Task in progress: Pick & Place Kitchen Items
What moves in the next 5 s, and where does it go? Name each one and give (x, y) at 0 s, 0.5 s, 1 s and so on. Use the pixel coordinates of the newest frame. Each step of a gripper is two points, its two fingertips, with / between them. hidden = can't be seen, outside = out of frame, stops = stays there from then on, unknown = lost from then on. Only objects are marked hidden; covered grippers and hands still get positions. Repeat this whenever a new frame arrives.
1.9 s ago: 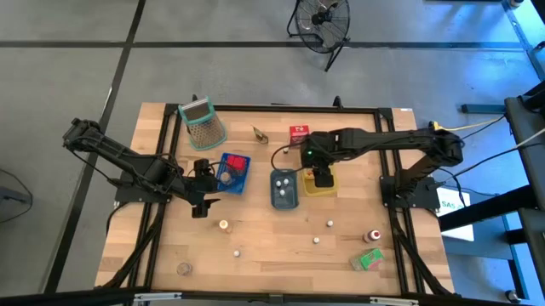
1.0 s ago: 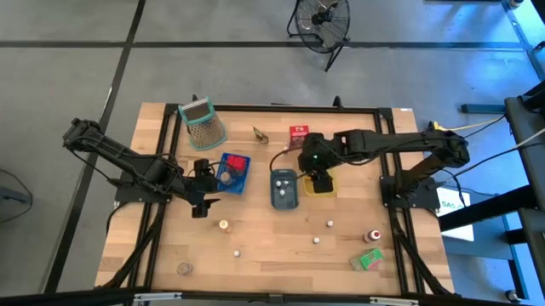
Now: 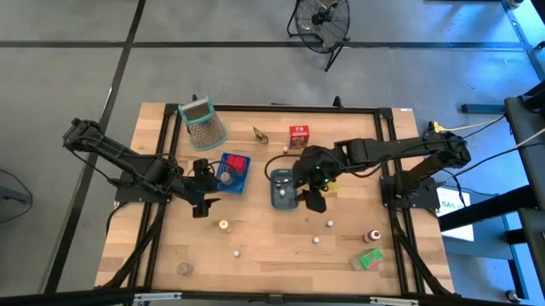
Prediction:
robot's right gripper: (294, 200)/(294, 189) (294, 211)/(292, 198) (312, 215)/(317, 204) (321, 217)/(330, 209) (327, 222)/(336, 215) (331, 224)/(340, 215) (328, 225)/(336, 217) (325, 228)/(333, 220) (326, 227)/(334, 219) stops

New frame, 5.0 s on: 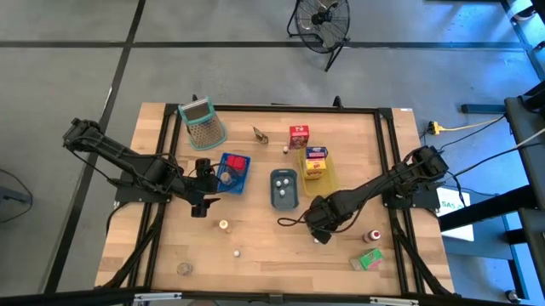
robot's right gripper: (329, 224)/(332, 221) (328, 215)/(330, 211) (304, 209)/(305, 205) (292, 192)/(293, 188) stops

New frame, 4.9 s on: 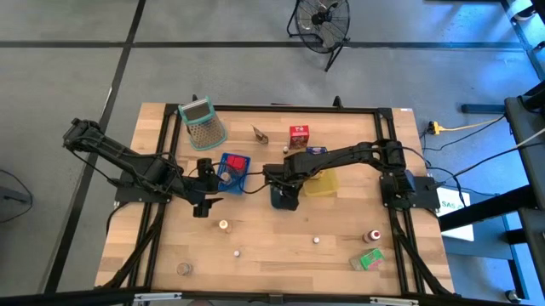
robot's left gripper: (223, 181)/(222, 198) (223, 181)/(222, 198) (223, 181)/(222, 198) (223, 181)/(222, 198) (223, 181)/(222, 198) (223, 181)/(222, 198) (223, 181)/(222, 198) (221, 191)/(218, 207) (215, 197)/(212, 213) (213, 202)/(210, 217) (211, 205)/(207, 222)

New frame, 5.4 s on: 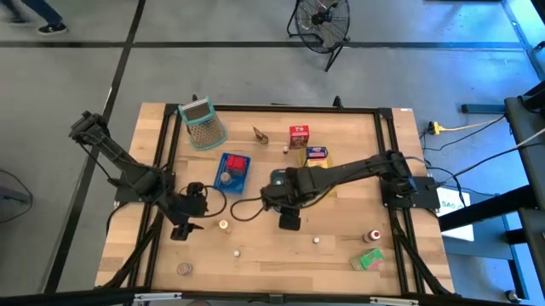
robot's left gripper: (208, 212)/(203, 228) (202, 217)/(200, 233) (211, 217)/(210, 233) (214, 211)/(214, 229) (213, 211)/(215, 230) (218, 213)/(218, 233) (220, 216)/(217, 238) (223, 216)/(220, 239) (220, 205)/(220, 231) (215, 219)/(210, 245) (192, 222)/(190, 247)
robot's right gripper: (287, 207)/(288, 198) (285, 205)/(285, 195) (281, 205)/(280, 195) (277, 204)/(276, 195) (276, 200)/(275, 191) stops

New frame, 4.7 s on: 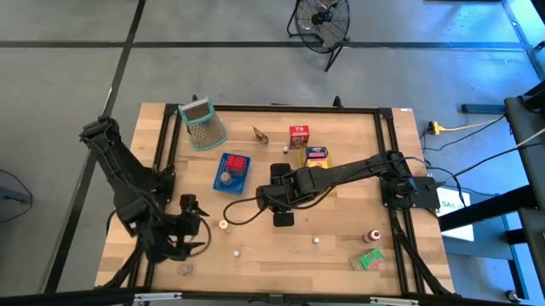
robot's left gripper: (209, 216)/(205, 242) (187, 233)/(188, 257) (181, 243)/(186, 267) (178, 247)/(187, 268) (178, 260)/(188, 281) (177, 255)/(186, 277) (177, 257)/(187, 278) stops
robot's right gripper: (273, 200)/(273, 191) (272, 200)/(272, 191) (272, 200)/(272, 191) (271, 204)/(270, 195) (271, 206)/(270, 197) (269, 231)/(268, 221) (269, 249)/(268, 239) (268, 254)/(266, 243) stops

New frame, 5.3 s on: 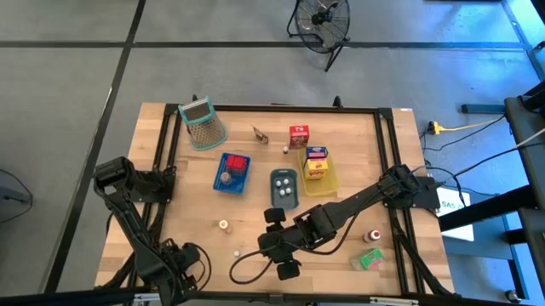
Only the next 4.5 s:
robot's left gripper: (180, 259)/(189, 278) (179, 260)/(189, 278) (179, 260)/(189, 277) (181, 261)/(188, 274) (181, 263)/(186, 273) (181, 259)/(185, 270) (176, 234)/(179, 245) (203, 215)/(204, 227) (214, 178)/(216, 189) (221, 165)/(221, 175)
robot's right gripper: (266, 254)/(264, 243) (265, 254)/(263, 244) (265, 255)/(263, 244) (265, 255)/(262, 244) (265, 255)/(263, 244) (264, 255)/(262, 244) (262, 256)/(260, 246) (265, 259)/(264, 248) (267, 266)/(267, 255) (268, 279)/(268, 267)

